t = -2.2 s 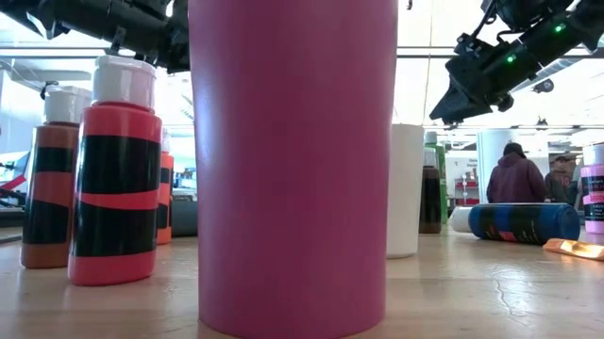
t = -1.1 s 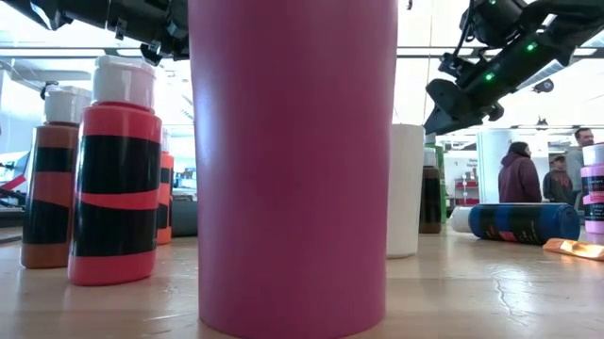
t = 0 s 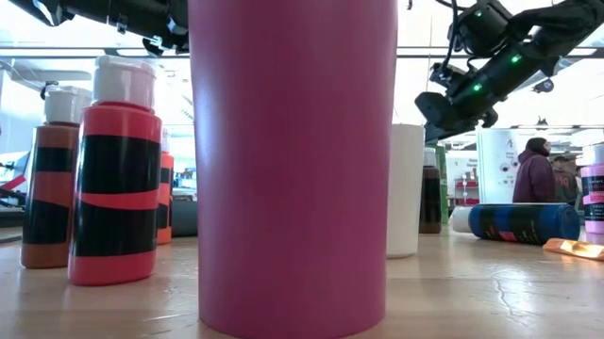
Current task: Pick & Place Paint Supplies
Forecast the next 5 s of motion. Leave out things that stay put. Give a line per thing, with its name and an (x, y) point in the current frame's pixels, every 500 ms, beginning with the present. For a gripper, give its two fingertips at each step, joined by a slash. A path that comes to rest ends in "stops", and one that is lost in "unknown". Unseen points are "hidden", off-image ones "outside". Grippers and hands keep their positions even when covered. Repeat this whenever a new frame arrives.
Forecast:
green paint bottle: (430, 181) (420, 148) (409, 116) (399, 73) hidden hidden hidden hidden hidden hidden hidden
robot's right gripper: (419, 141)/(428, 140) (419, 139)/(425, 139) (408, 105)/(414, 106) (394, 30)/(396, 36) outside outside (333, 20)/(333, 29) (338, 49)/(337, 57) (341, 77)/(341, 83) (345, 90)/(345, 96) (345, 96)/(345, 102)

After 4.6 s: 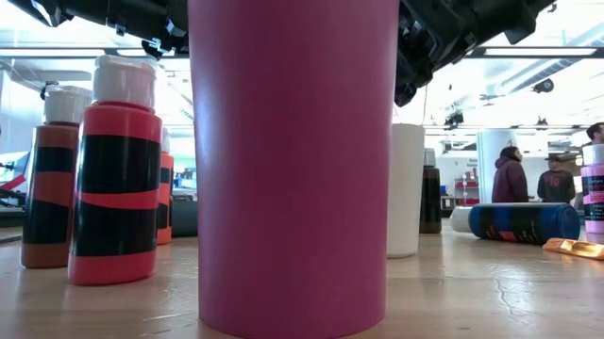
robot's left gripper: (226, 50)/(228, 48) (226, 50)/(228, 48) (226, 50)/(228, 48) (226, 50)/(228, 48) (226, 51)/(228, 50) (213, 88)/(222, 87) (212, 120)/(219, 119) (219, 141)/(224, 142) (231, 143)/(237, 143) (237, 144)/(242, 143) (239, 143)/(242, 143)
robot's right gripper: (345, 92)/(345, 98) (345, 96)/(345, 102) (345, 97)/(346, 104) (350, 66)/(350, 82) outside/(404, 19) outside/(431, 12) (430, 10)/(430, 24) (430, 12)/(430, 24) (431, 14)/(431, 27) stops

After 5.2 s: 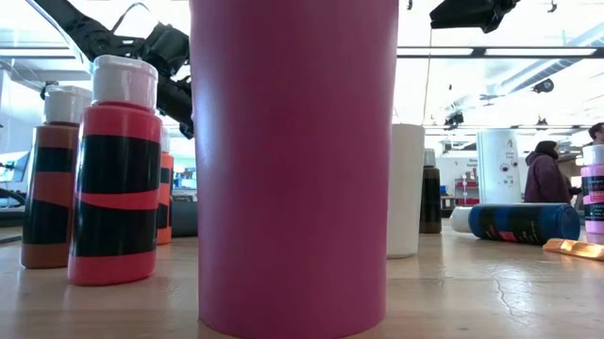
robot's left gripper: (239, 141)/(242, 139) (250, 87)/(250, 80) (262, 21)/(257, 10) (267, 7)/outside (294, 57)/(287, 47) (307, 98)/(301, 91) (312, 106)/(305, 101) (315, 107)/(302, 96) (257, 63)/(236, 40) (185, 96)/(182, 77) (95, 161)/(117, 156)

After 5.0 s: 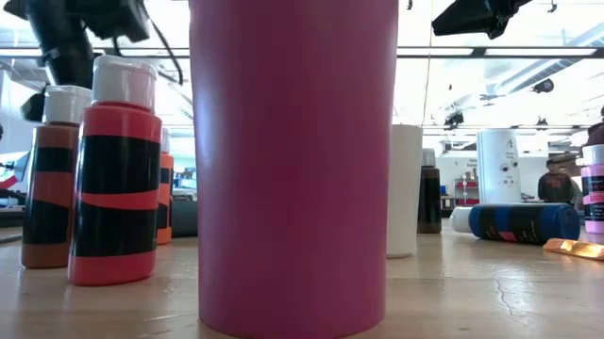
thin paintbrush: (15, 239) (15, 239) (15, 239) (15, 239) (15, 239) (15, 239) (15, 239) (17, 234) (25, 227) hidden hidden
robot's left gripper: (95, 161)/(117, 156) (67, 177)/(98, 173) (51, 205)/(87, 200) (30, 218)/(70, 218) (32, 234)/(71, 236) (37, 231)/(66, 233) (43, 232)/(58, 233) (58, 231)/(58, 231) (85, 217)/(85, 217) (113, 198)/(113, 198) (132, 168)/(132, 168)

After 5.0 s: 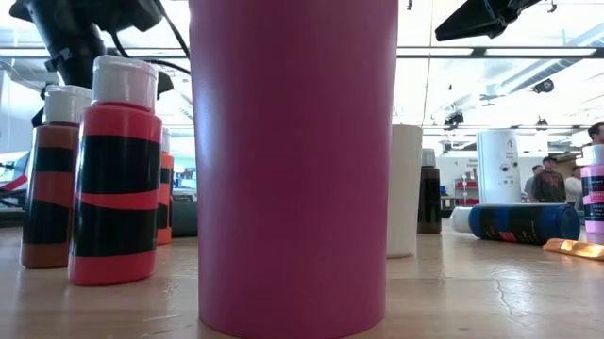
robot's left gripper: (132, 168)/(132, 168) (153, 149)/(153, 149) (179, 106)/(179, 106) outside outside outside outside outside outside outside outside

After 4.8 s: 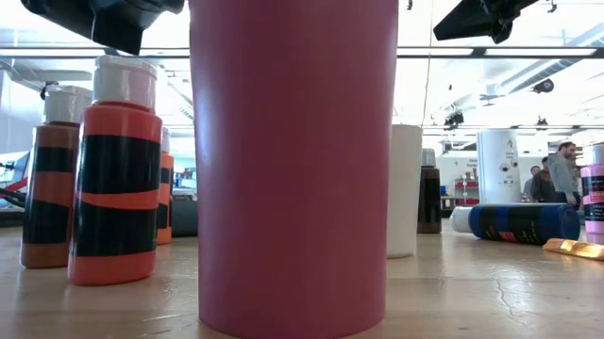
robot's left gripper: outside outside outside outside (212, 25)/(211, 15) (196, 39)/(196, 27) (185, 38)/(187, 29) (180, 45)/(188, 42) (175, 54)/(183, 55) stops
robot's right gripper: (435, 34)/(437, 39) (438, 42)/(439, 44) (446, 55)/(446, 56) (446, 55)/(446, 57) (446, 55)/(446, 57) (447, 64)/(448, 67) (455, 102)/(461, 106) (461, 160)/(474, 163) (459, 175)/(475, 178) (476, 211)/(498, 211) (476, 216)/(492, 216)

